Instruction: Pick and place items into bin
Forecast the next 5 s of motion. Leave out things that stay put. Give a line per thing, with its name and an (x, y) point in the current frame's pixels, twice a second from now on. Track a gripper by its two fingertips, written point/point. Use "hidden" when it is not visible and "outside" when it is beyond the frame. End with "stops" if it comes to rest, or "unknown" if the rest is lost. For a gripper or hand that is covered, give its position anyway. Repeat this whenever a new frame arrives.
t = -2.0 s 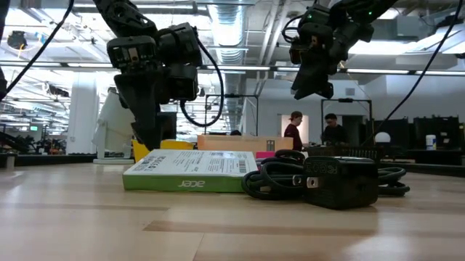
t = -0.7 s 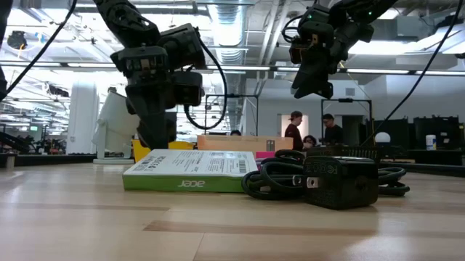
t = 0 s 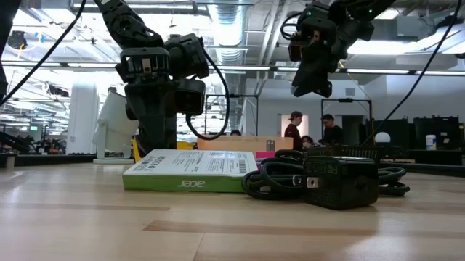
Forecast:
robot's left gripper: (163, 163)/(160, 141) (163, 163)/(161, 141) (164, 164)/(161, 142) (164, 164)/(162, 142) (163, 164)/(161, 142) (164, 164)/(163, 142) (162, 175)/(161, 152) (171, 174)/(170, 147) (168, 174)/(167, 146) (170, 169)/(169, 150) (168, 158)/(167, 151)

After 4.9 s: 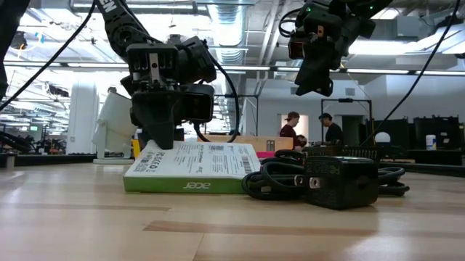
green and white Acer box: (193, 167) (185, 165) (175, 148) (211, 93) (229, 50) hidden hidden (227, 1) stops
black power adapter: (340, 183) (343, 183) (349, 184) stops
robot's left gripper: (169, 160)/(168, 151) (161, 151)/(161, 143) (155, 136)/(155, 127) (177, 92)/(177, 84) (204, 52)/(203, 45) (215, 4)/outside outside outside stops
robot's right gripper: (296, 84)/(297, 93) (296, 85)/(297, 93) (296, 84)/(297, 94) (293, 74)/(294, 85) (253, 6)/(254, 21) outside outside outside outside outside outside

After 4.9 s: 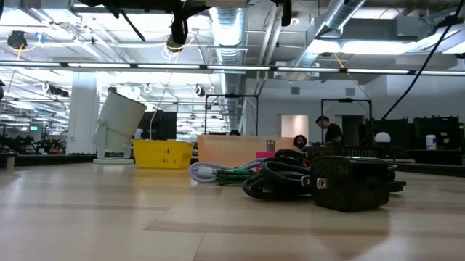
green and white Acer box: (227, 2) (227, 1) (230, 1) (274, 30) (319, 58) (338, 89) (344, 109) (342, 121) (340, 127) stops
robot's left gripper: (217, 2)/outside outside outside outside outside outside outside outside outside stops
robot's right gripper: outside outside outside (277, 5)/(277, 7) (317, 45)/(317, 47) (331, 81)/(332, 83) (333, 103)/(335, 104) (332, 116)/(334, 117) (329, 119)/(331, 120) stops

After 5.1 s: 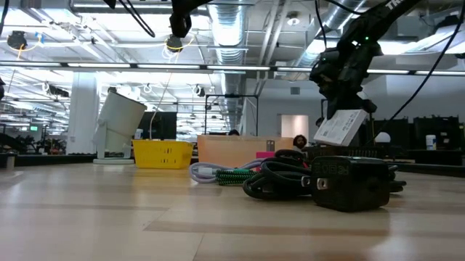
robot's left gripper: outside outside outside outside (164, 2)/outside (157, 12)/outside (156, 19)/(157, 1) stops
robot's right gripper: (329, 119)/(332, 121) (328, 118)/(333, 122) (328, 118)/(334, 123) (320, 95)/(324, 100) (312, 24)/(315, 31) outside outside/(293, 3) (311, 70)/(308, 79) (331, 111)/(327, 114) (313, 139)/(310, 140) (306, 143)/(303, 144)

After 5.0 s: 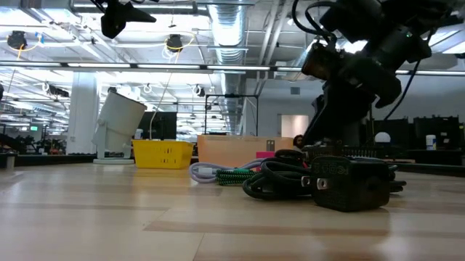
black cable with red strap: (289, 161) (289, 161) (289, 161) (286, 162) (283, 159) (266, 125) (248, 90) (247, 104) (251, 131) hidden hidden
green braided cable: (269, 177) (269, 177) (269, 177) (266, 177) (259, 176) stops
robot's right gripper: (306, 143)/(303, 144) (309, 149)/(305, 150) (302, 155)/(297, 157) (307, 184)/(301, 184) (314, 162)/(314, 162) (305, 86)/(304, 87) (266, 77)/(267, 78) (265, 122)/(266, 122) (263, 121)/(264, 121) (260, 117)/(263, 120) (283, 70)/(277, 78)

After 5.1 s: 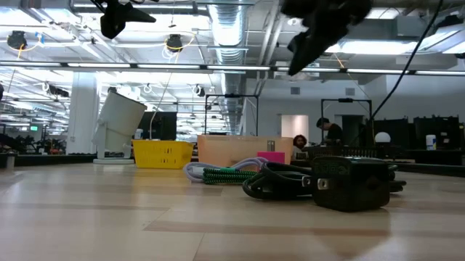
bundled black cable: (323, 180) (323, 180) (323, 180) (323, 180) (323, 178) (324, 176) (325, 174) (280, 94) (243, 72) (253, 88) (241, 86)
robot's left gripper: (155, 21)/(158, 3) (154, 22)/(157, 5) (144, 38)/(148, 22) (143, 39)/(147, 23) stops
robot's right gripper: (299, 66)/(290, 75) (339, 71)/(324, 81) (357, 98)/(340, 107) (385, 108)/(363, 118) (378, 161)/(358, 163) (379, 175)/(358, 174) (379, 188)/(368, 188) (332, 97)/(329, 98) (267, 79)/(266, 79) (270, 93)/(270, 93) (259, 89)/(259, 89)

